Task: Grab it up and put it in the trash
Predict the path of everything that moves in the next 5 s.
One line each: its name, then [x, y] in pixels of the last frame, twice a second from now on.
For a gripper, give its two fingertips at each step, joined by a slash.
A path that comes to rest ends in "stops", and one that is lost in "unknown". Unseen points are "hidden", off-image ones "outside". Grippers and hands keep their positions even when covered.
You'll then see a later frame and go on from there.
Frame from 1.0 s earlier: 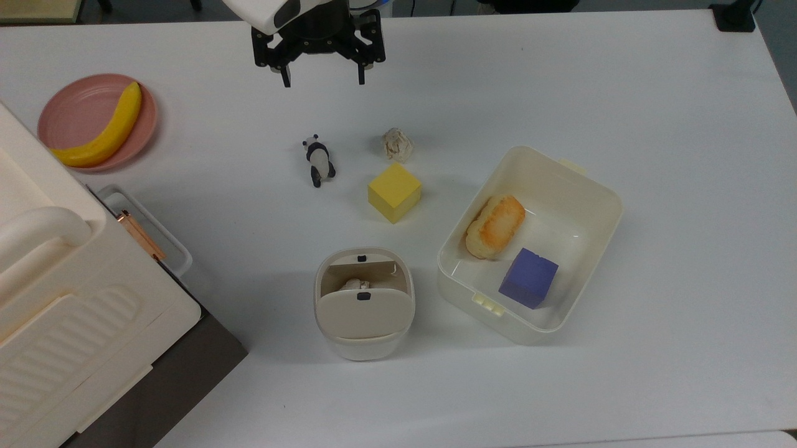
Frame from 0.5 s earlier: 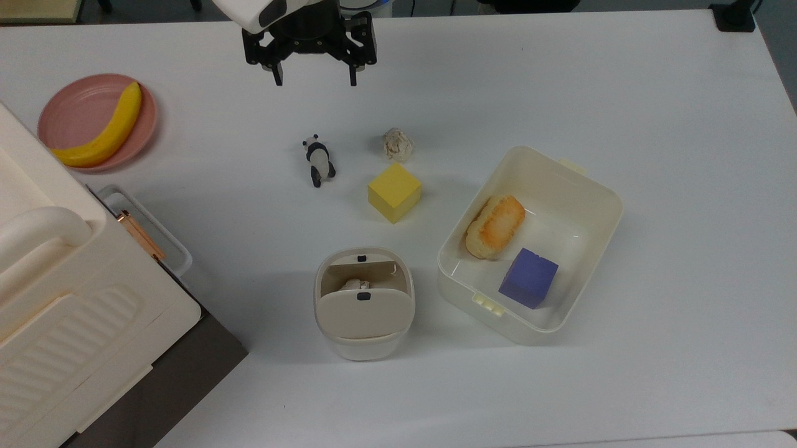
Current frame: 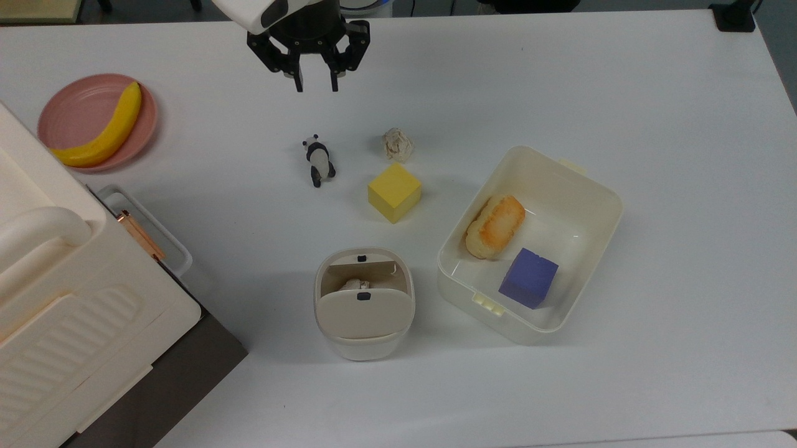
crumpled paper ball: [397, 144] [397, 144] [397, 144] [397, 144] hidden [401, 147] [388, 148] [370, 214] [360, 253] hidden hidden
gripper: [298, 85]/[337, 84] [317, 88]/[317, 88] [313, 98]/[347, 89] [367, 103]/[408, 82] [373, 147]/[407, 132] [394, 145]/[401, 142] [388, 137]/[395, 135] [368, 203]/[376, 202] [343, 249]/[372, 252] [311, 206]/[377, 221] [299, 96]/[366, 109]

